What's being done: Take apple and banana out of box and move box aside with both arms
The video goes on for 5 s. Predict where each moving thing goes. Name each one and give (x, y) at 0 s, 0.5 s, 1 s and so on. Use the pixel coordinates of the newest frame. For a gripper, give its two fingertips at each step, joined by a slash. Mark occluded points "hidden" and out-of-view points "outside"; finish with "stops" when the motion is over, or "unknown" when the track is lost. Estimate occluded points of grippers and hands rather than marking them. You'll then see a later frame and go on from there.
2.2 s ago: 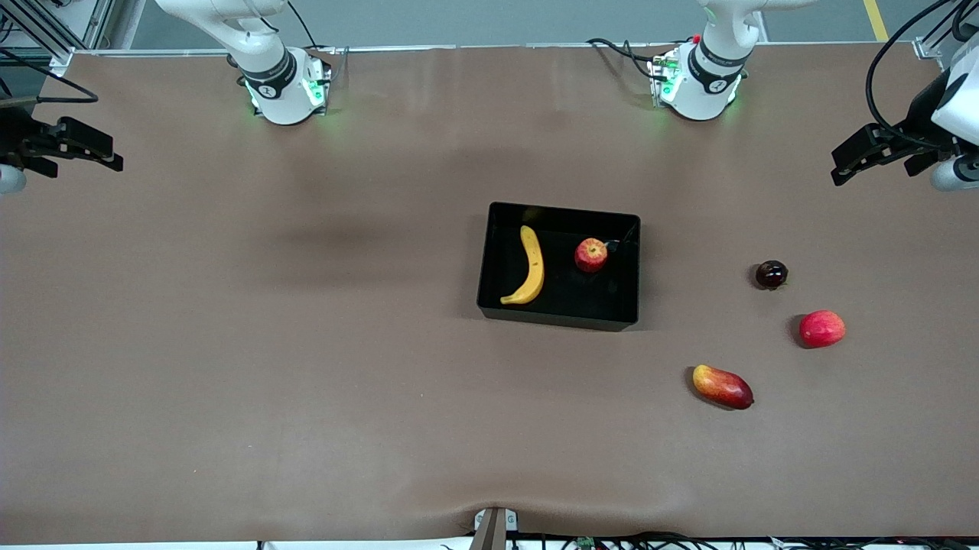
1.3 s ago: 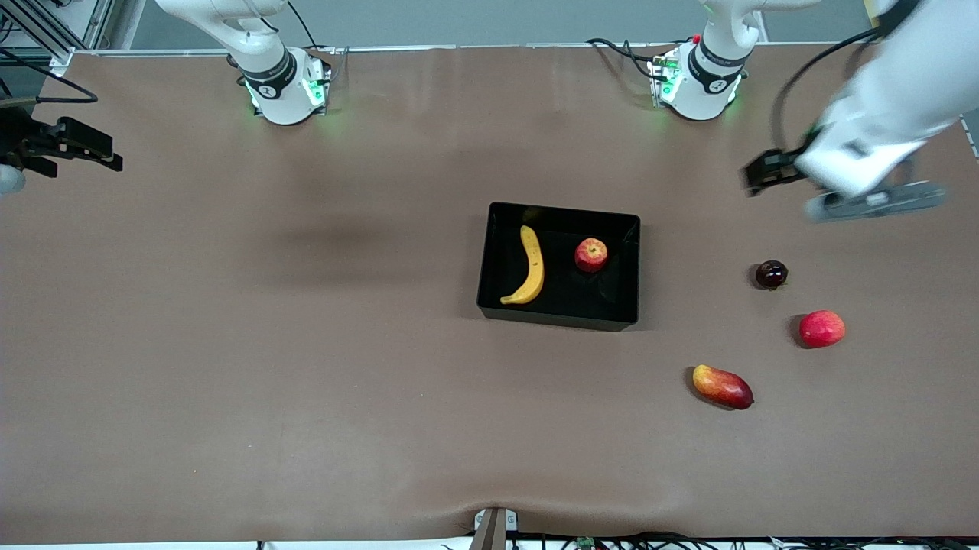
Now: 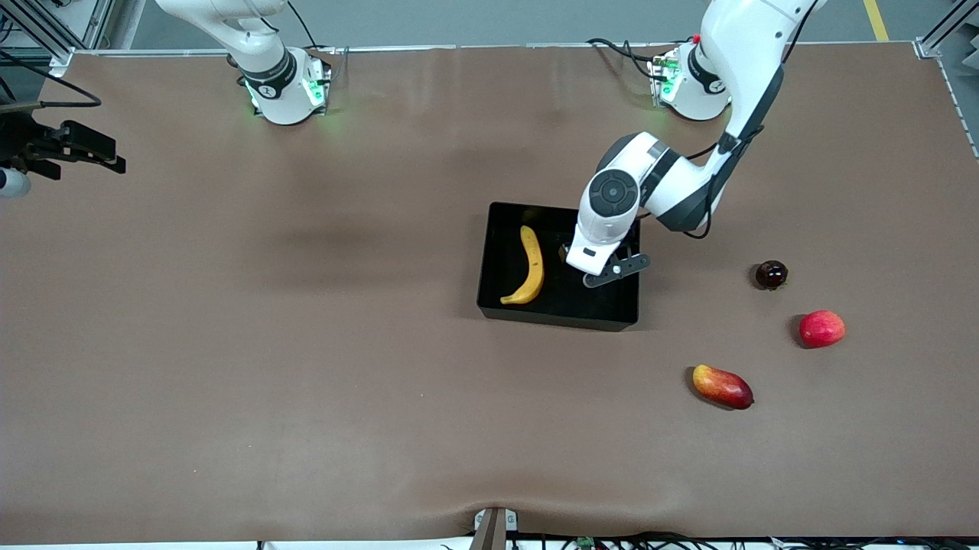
red apple: hidden hidden hidden (724, 284) (775, 310) (776, 326) (769, 339) stops
robot's left gripper: (574, 258)/(611, 244) (578, 261)/(607, 249) (595, 271)/(628, 255) (690, 288)/(728, 275) (768, 315)/(804, 305) (764, 333)/(797, 324) (755, 343)/(792, 333) (744, 317)/(793, 309) (629, 272)/(678, 266) (539, 249)/(584, 245) (515, 270)/(557, 269)
robot's right gripper: (62, 174)/(122, 167) (63, 174)/(123, 168) (64, 175)/(124, 169) (64, 175)/(124, 169) (65, 176)/(124, 169) (65, 174)/(125, 168) (65, 174)/(125, 168) (66, 174)/(125, 168) (67, 175)/(126, 168) (83, 194)/(140, 188) (94, 210)/(147, 206)

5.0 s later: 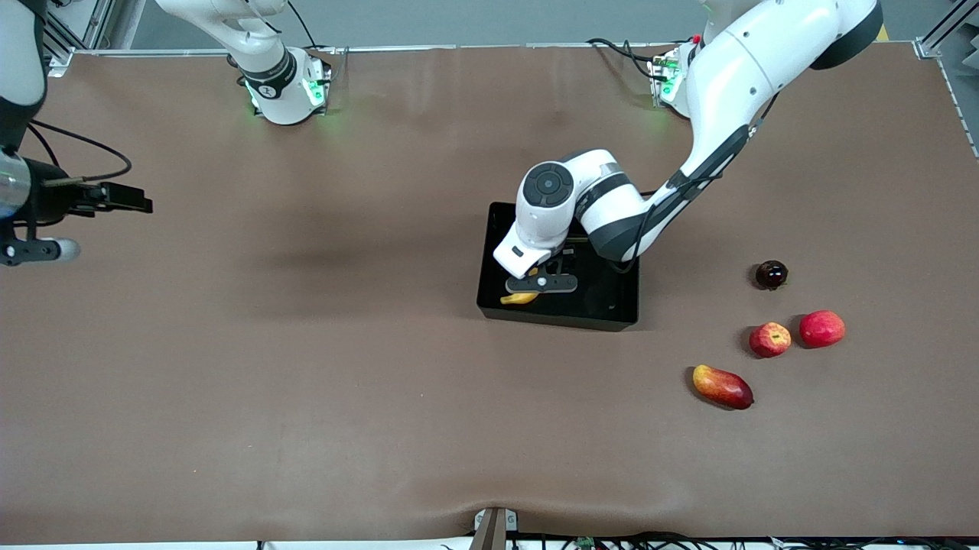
yellow banana: (529, 267) (523, 272) (518, 276) (543, 283) (615, 287) (705, 297) (796, 331) (824, 366) (814, 380) (800, 382) (797, 382)
black box: (558, 266) (558, 267) (559, 268) (561, 272) (561, 272) (561, 272) (561, 272) (561, 274) (546, 274) (497, 260) (411, 255)
robot's left gripper: (514, 271)/(555, 270) (505, 282)/(541, 282) (513, 287)/(530, 287) (526, 285)/(545, 285) (573, 282)/(593, 281) (711, 313)/(733, 314) (808, 343)/(831, 349) (832, 387)/(853, 395) (814, 395)/(834, 404) (795, 396)/(814, 403) (797, 397)/(818, 406)
robot's right gripper: (95, 210)/(149, 206) (127, 213)/(178, 211) (146, 212)/(195, 210) (191, 204)/(239, 204) (281, 203)/(329, 207) (384, 232)/(429, 235) (445, 254)/(485, 255) (481, 265)/(495, 265) (477, 266)/(480, 266) (420, 250)/(423, 250) (331, 249)/(333, 249)

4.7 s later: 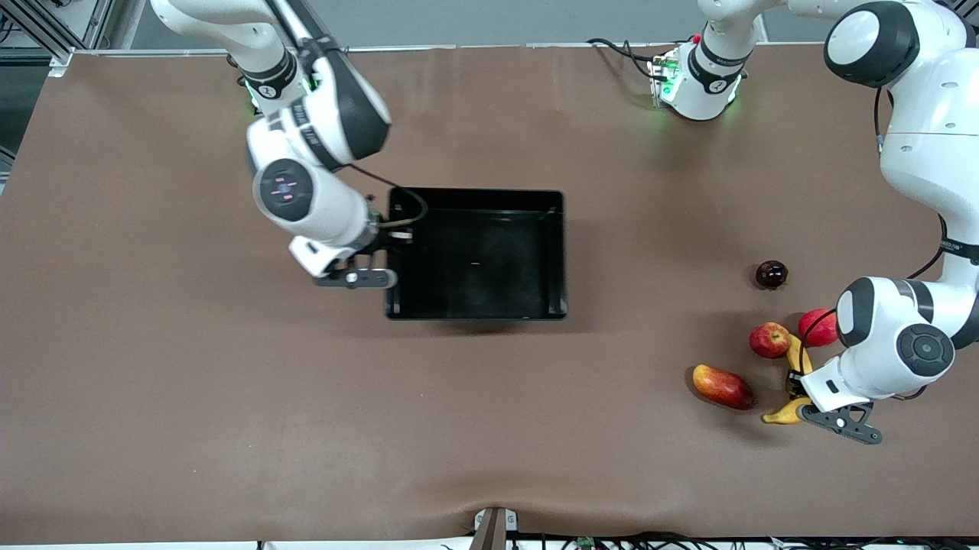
black box: (476, 254) (376, 255) (283, 259) (226, 269) (217, 274) stops
robot's left gripper: (795, 396)/(814, 403) (797, 399)/(823, 410) (831, 381)/(886, 397) (864, 332)/(929, 333) (878, 287)/(948, 286) (861, 210)/(932, 208) (859, 189)/(927, 185) (860, 189)/(928, 185) (854, 187)/(922, 184) (833, 185)/(901, 183) (853, 184)/(922, 181)
robot's right gripper: (391, 247)/(393, 246) (296, 251)/(299, 250) (206, 259)/(208, 259) (151, 266)/(153, 265) (147, 268)/(149, 268) (138, 264)/(154, 262) (58, 270)/(99, 257) (33, 287)/(82, 266) (61, 249)/(110, 236) (59, 198)/(113, 184) (76, 179)/(130, 176)

